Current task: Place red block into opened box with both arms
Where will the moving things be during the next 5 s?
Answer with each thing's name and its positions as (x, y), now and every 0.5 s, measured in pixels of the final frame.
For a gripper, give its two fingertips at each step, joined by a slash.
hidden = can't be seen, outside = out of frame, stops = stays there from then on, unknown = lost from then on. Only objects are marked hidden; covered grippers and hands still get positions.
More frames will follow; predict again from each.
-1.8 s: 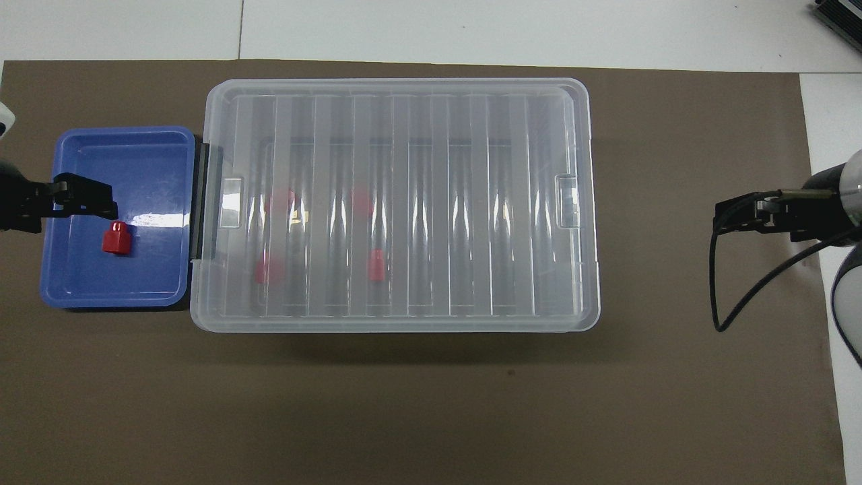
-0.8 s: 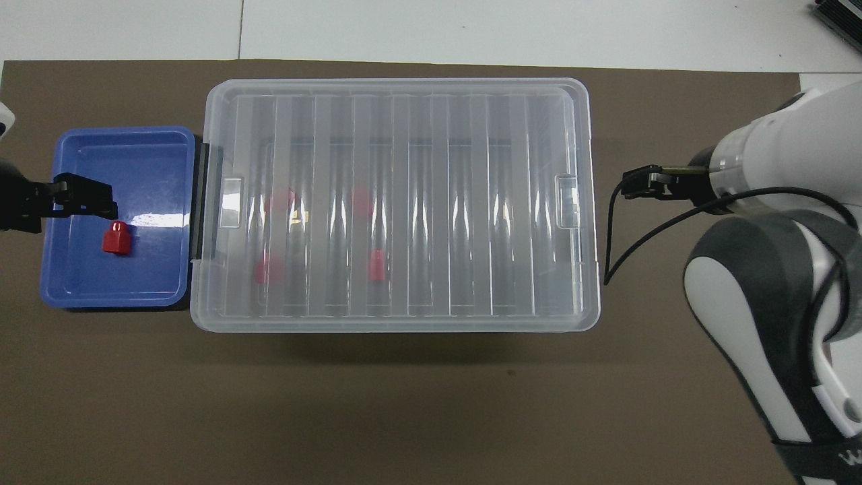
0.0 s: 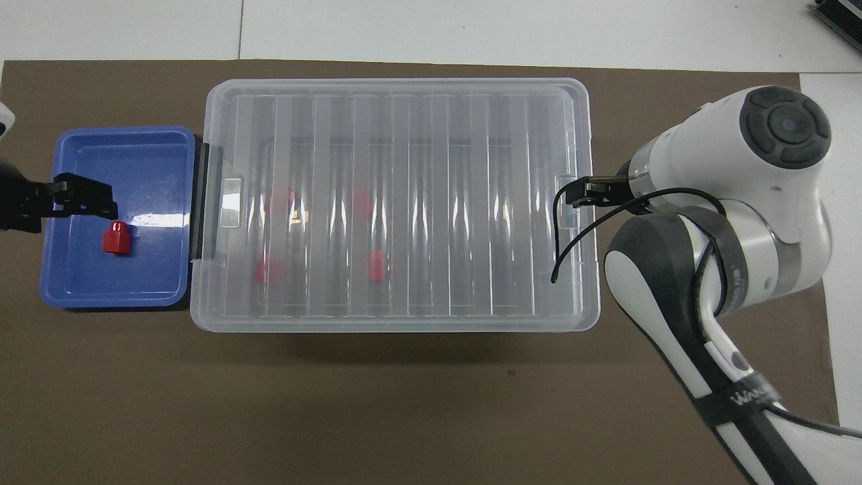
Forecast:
clear ribbed plastic lid: (396, 203) (401, 204) (444, 205) (484, 206) (521, 206) (540, 206) (546, 206) stops
red block: (117, 238) (117, 238) (117, 238) (117, 238) (117, 238) (117, 238) (117, 238) (117, 238) (117, 238) (111, 231) (134, 200)
robot's left gripper: (108, 209)/(36, 222) (108, 209)/(36, 222) (108, 209)/(36, 222) (108, 209)/(36, 222) (108, 210)/(36, 223) (91, 201)/(18, 217) (105, 183)/(47, 188) (120, 226)/(71, 224) (133, 236)/(87, 234) (123, 238)/(106, 239) (125, 183)/(108, 194)
robot's right gripper: (635, 204)/(579, 202) (642, 216)/(587, 217) (680, 217)/(625, 222) (725, 212)/(673, 226) (748, 211)/(698, 229) (771, 213)/(721, 231) (776, 213)/(727, 232) (779, 213)/(730, 232) (799, 207)/(741, 219) (744, 207)/(682, 203) (768, 212)/(698, 204)

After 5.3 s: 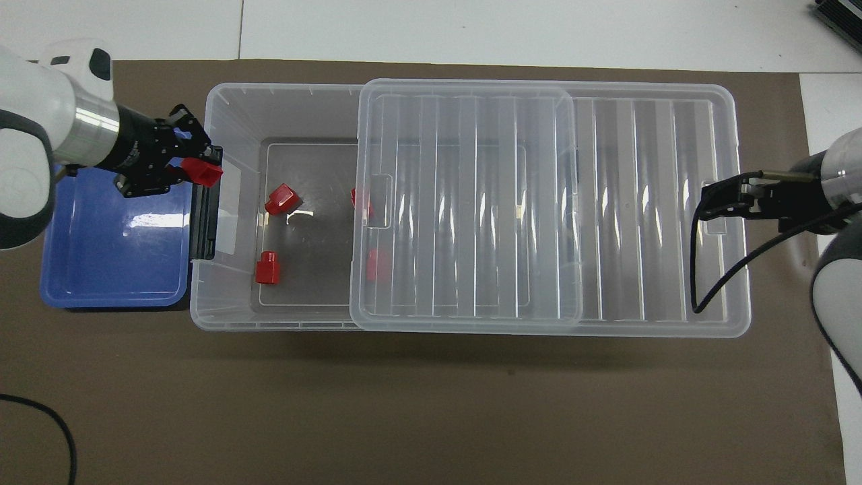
red block: (201, 171) (283, 208) (310, 241) (314, 242) (314, 241) (309, 239) stops
robot's left gripper: (212, 159)/(198, 175) (317, 194)/(300, 206) (313, 231)/(296, 239) (322, 234)/(306, 241) (320, 232)/(304, 239) (323, 222)/(292, 237) (307, 199)/(271, 218) (217, 167)/(171, 198) (86, 182)/(13, 200) (80, 200)/(7, 212) (67, 191)/outside
robot's right gripper: (780, 224)/(707, 213) (780, 239)/(707, 227) (794, 234)/(718, 223) (798, 229)/(724, 216) (798, 232)/(724, 219) (798, 232)/(724, 219) (798, 230)/(724, 217) (809, 227)/(735, 214) (819, 227)/(745, 214) (811, 226)/(737, 215) (795, 201)/(768, 197)

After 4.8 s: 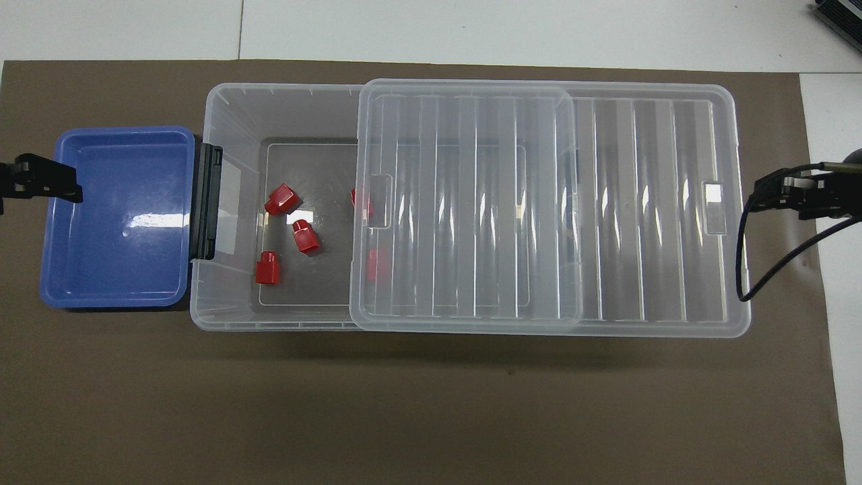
clear ribbed plastic lid: (550, 206) (550, 206) (550, 206) (547, 206) (524, 206) (464, 205) (418, 205) (407, 205) stops
robot's left gripper: (72, 193)/outside (70, 186)/outside (58, 194)/outside (62, 221)/outside stops
robot's right gripper: (804, 211)/(753, 204) (778, 198)/(777, 198) (776, 206)/(776, 206) (758, 209)/(758, 209) (717, 206)/(717, 205) (662, 207)/(661, 207) (617, 214)/(616, 215) (608, 217)/(607, 217) stops

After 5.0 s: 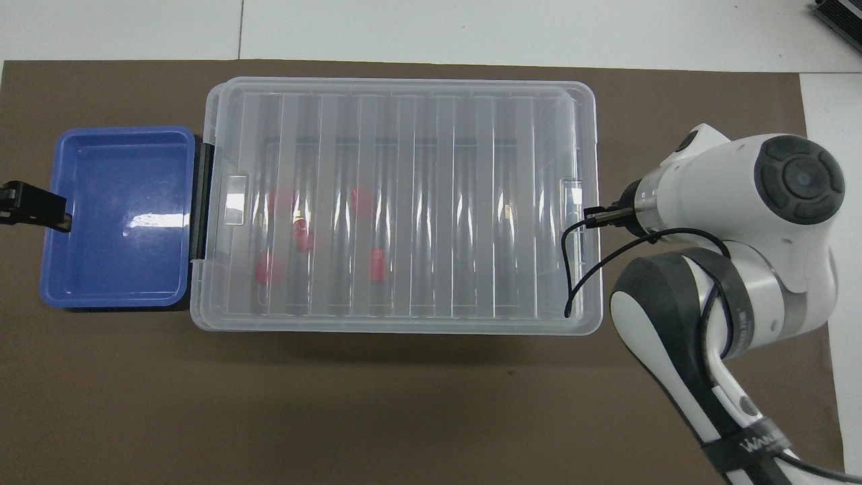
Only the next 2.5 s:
robot's right gripper: (606, 216)/(605, 216) (644, 213)/(643, 213) (774, 224)/(724, 217) outside/(798, 212) outside/(786, 209) (848, 231)/(772, 219)

